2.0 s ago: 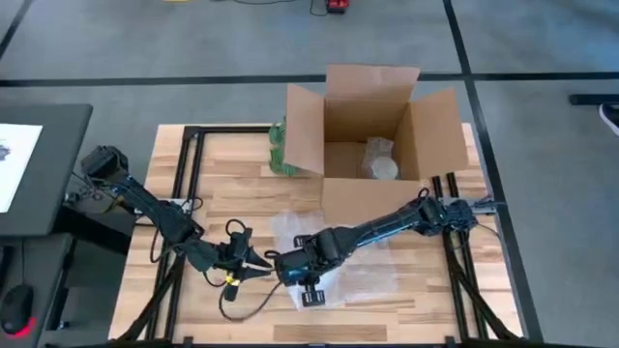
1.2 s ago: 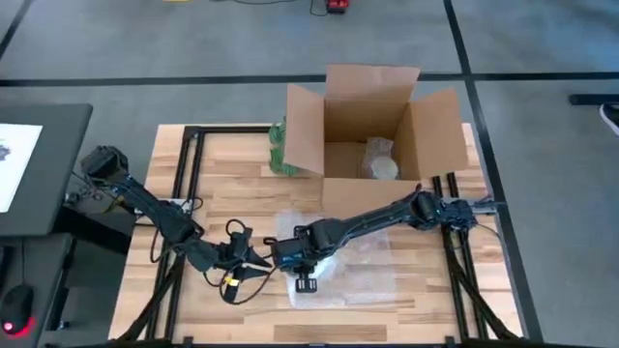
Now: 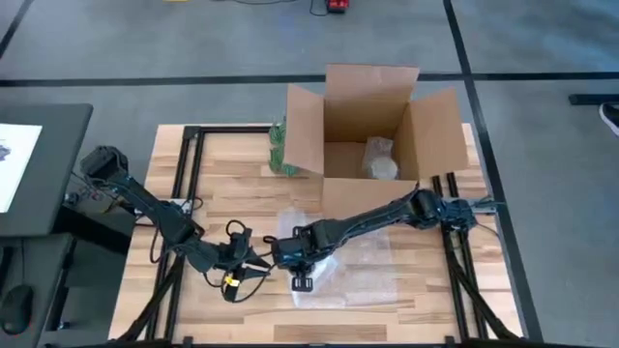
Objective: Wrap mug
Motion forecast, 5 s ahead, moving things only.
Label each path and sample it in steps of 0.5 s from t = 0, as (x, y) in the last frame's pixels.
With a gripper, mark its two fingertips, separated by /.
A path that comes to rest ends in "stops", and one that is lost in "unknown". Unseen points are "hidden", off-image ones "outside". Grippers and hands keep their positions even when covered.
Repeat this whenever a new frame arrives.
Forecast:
white mug: (302, 275) (299, 276) (297, 277) (296, 277) (297, 277) (298, 277) (294, 278) (290, 280) stops
bubble wrap sheet: (338, 259) (335, 263) (331, 264) (331, 265) (332, 265) (333, 266) (329, 267) (324, 269) stops
left gripper: (273, 268)/(271, 274) (271, 270)/(269, 276) (270, 271)/(269, 276) (270, 271)/(269, 276) (270, 270)/(269, 276) (271, 270)/(269, 276) (270, 270)/(269, 276) (270, 271)/(269, 277) (271, 273)/(269, 280) (277, 272)/(274, 281) (284, 270)/(280, 282)
right gripper: (297, 259)/(298, 268) (294, 265)/(295, 270) (292, 264)/(292, 270) (292, 264)/(293, 270) (294, 264)/(295, 270) (296, 265)/(297, 271) (290, 266)/(291, 272) (286, 266)/(287, 273) (293, 262)/(294, 278) (309, 269)/(311, 286) (329, 278)/(331, 295)

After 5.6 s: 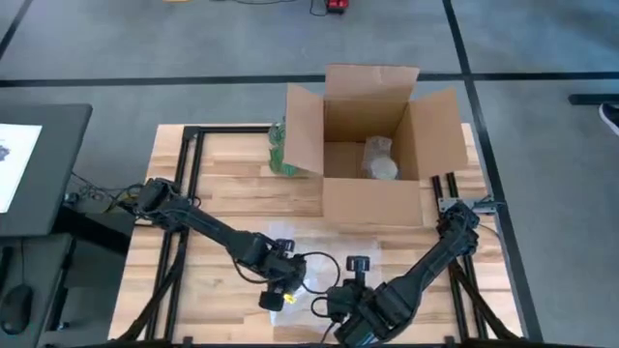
bubble wrap sheet: (323, 274) (323, 274) (323, 274) (322, 274) (314, 275) (300, 276) (295, 274) (293, 273) (291, 271) (291, 269) (292, 266)
left gripper: (293, 268)/(288, 283) (278, 273)/(273, 288) (258, 274)/(255, 287) (255, 269)/(253, 279) (267, 263)/(266, 271) (271, 262)/(270, 270) (273, 262)/(272, 270) (276, 263)/(275, 270) (278, 269)/(276, 275) (280, 276)/(278, 281) (282, 280)/(281, 284)
right gripper: (352, 290)/(354, 305) (364, 288)/(366, 304) (375, 284)/(372, 300) (373, 282)/(370, 291) (351, 274)/(350, 280) (322, 273)/(321, 277) (307, 271)/(306, 275) (296, 269)/(296, 273) (288, 264)/(288, 268) (288, 258)/(288, 266) (292, 254)/(292, 267)

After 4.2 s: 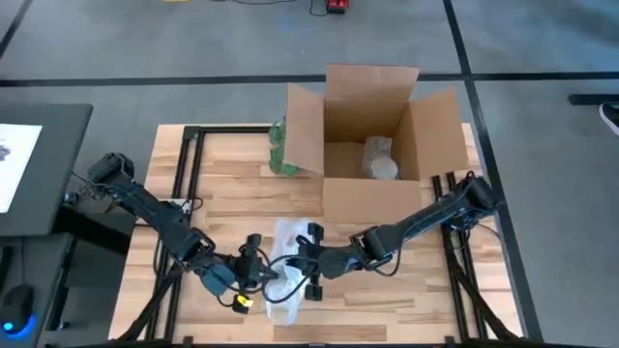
white mug: (282, 281) (283, 278) (283, 275) (283, 275) (282, 275) (280, 275) (280, 274) (285, 273) (289, 271) stops
left gripper: (279, 274)/(277, 278) (281, 278)/(279, 282) (283, 281)/(282, 285) (268, 273)/(267, 278) (257, 259)/(256, 264) (269, 258)/(268, 263) (272, 258)/(271, 263) (279, 261)/(278, 266) (278, 270)/(277, 274) (287, 275)/(286, 278) (293, 268)/(292, 272)
right gripper: (285, 261)/(285, 265) (289, 257)/(289, 266) (293, 252)/(293, 267) (316, 257)/(316, 276) (310, 253)/(308, 268) (292, 259)/(292, 267) (282, 268)/(282, 272) (282, 270)/(282, 275) (287, 265)/(287, 270) (290, 263)/(290, 268) (294, 261)/(294, 270)

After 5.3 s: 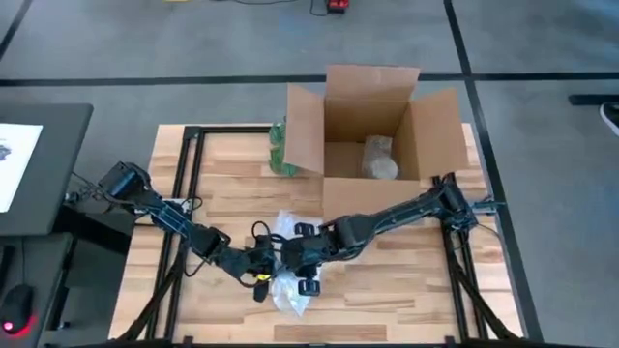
left gripper: (293, 267)/(292, 271) (293, 267)/(292, 271) (274, 268)/(273, 271) (280, 266)/(279, 270) (288, 263)/(287, 266) (288, 259)/(287, 263) (284, 259)/(283, 263) (274, 263)/(273, 266) (265, 266)/(264, 269) (258, 267)/(257, 270) (260, 271)/(259, 274)

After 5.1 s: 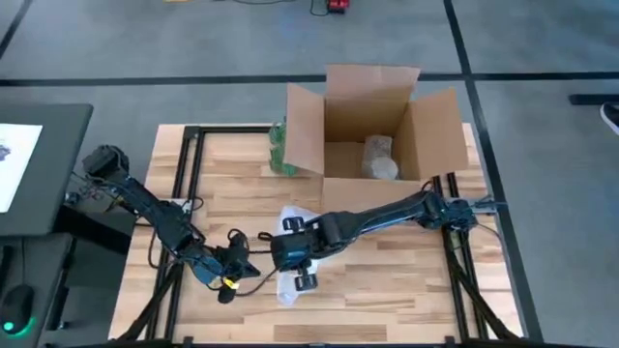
white mug: (295, 263) (295, 263) (294, 262) (289, 259) (283, 261) (280, 268) (279, 276) (278, 281) stops
bubble wrap sheet: (298, 254) (297, 254) (296, 253) (289, 251) (281, 256) (278, 265) (280, 272) (279, 276) (277, 276) stops
left gripper: (261, 273)/(260, 276) (262, 265)/(261, 268) (262, 261)/(261, 264) (259, 260)/(258, 263) (257, 259)/(256, 262) (256, 266)/(255, 269) (255, 283)/(253, 286) (255, 292)/(253, 295) (258, 288)/(257, 291) (260, 282)/(259, 286) (261, 278)/(260, 282)
right gripper: (295, 246)/(300, 267) (296, 251)/(310, 268) (294, 251)/(311, 267) (288, 250)/(300, 268) (281, 252)/(289, 272) (284, 252)/(289, 272) (297, 247)/(299, 267) (304, 246)/(305, 267) (303, 250)/(303, 272) (295, 259)/(297, 279) (287, 263)/(291, 282)

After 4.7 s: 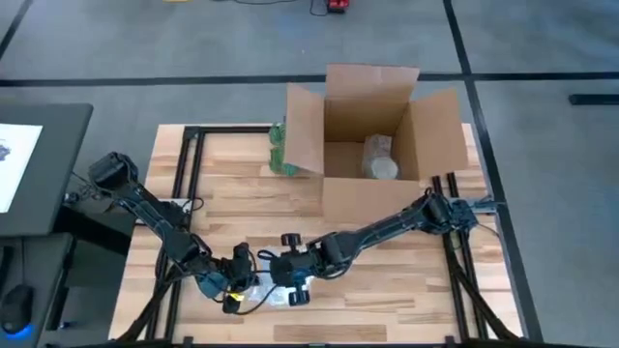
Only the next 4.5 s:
left gripper: (260, 279)/(259, 283) (262, 276)/(261, 280) (266, 274)/(265, 277) (275, 272)/(274, 276) (277, 274)/(276, 277) (277, 273)/(276, 277) (277, 273)/(277, 277) (278, 272)/(277, 276) (275, 275)/(274, 278) (263, 287)/(261, 290)
right gripper: (290, 263)/(293, 282) (285, 263)/(289, 281) (285, 262)/(289, 280) (287, 262)/(291, 282) (298, 264)/(303, 285) (313, 269)/(317, 291) (304, 269)/(306, 288) (287, 273)/(289, 281) stops

